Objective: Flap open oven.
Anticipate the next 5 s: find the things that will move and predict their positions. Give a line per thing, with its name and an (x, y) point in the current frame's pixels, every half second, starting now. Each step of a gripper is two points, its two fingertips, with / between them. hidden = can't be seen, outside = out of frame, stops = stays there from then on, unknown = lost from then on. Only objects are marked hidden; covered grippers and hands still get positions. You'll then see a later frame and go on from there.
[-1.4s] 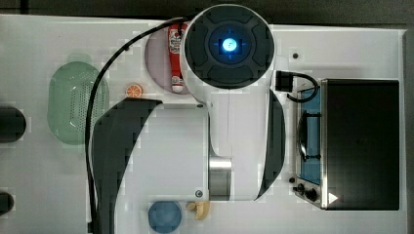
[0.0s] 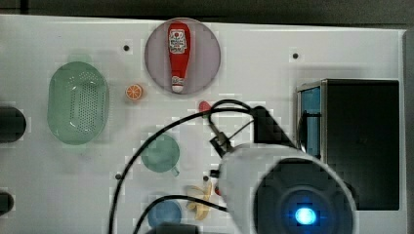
blue oven door with black handle: (310, 134) (310, 134) (310, 134) (310, 134) (310, 134) (310, 134) (303, 134) (295, 134) (287, 134) (282, 134) (277, 134)
robot gripper: (278, 155)/(257, 182) (326, 151)/(312, 177) (333, 142)/(324, 165) (329, 135)/(322, 156) (319, 130)/(314, 149) (307, 128)/(304, 143) (299, 128)/(296, 139) (290, 127)/(289, 136) (280, 127)/(279, 134) (264, 129)/(262, 135) (249, 130)/(246, 137)

